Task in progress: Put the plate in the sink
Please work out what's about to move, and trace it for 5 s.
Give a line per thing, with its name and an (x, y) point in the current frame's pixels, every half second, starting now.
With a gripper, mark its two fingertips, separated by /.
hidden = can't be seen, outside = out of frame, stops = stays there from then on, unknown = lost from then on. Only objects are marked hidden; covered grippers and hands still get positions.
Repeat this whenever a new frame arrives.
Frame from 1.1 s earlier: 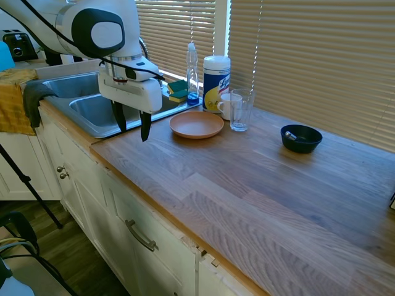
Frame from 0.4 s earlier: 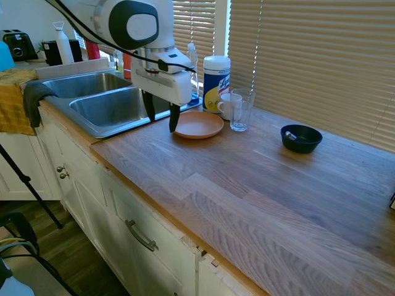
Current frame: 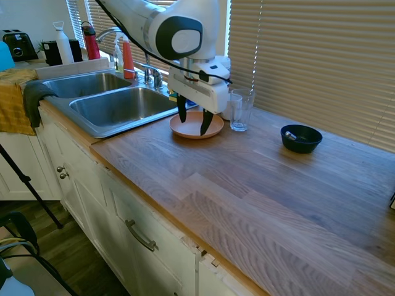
orange plate: (196, 125) (196, 125) (196, 125) (196, 124) (194, 123) (193, 123) (187, 119) (161, 97) (137, 86) (114, 90) (112, 111)
gripper: (200, 131)/(182, 120) (219, 135)/(202, 123) (221, 138)/(204, 125) (216, 136)/(204, 126) (214, 135)/(208, 130) (211, 132)/(211, 132) (209, 126)/(208, 126) (179, 99)/(179, 99) (159, 89)/(159, 89) (130, 90)/(130, 90) (127, 110)/(127, 110)

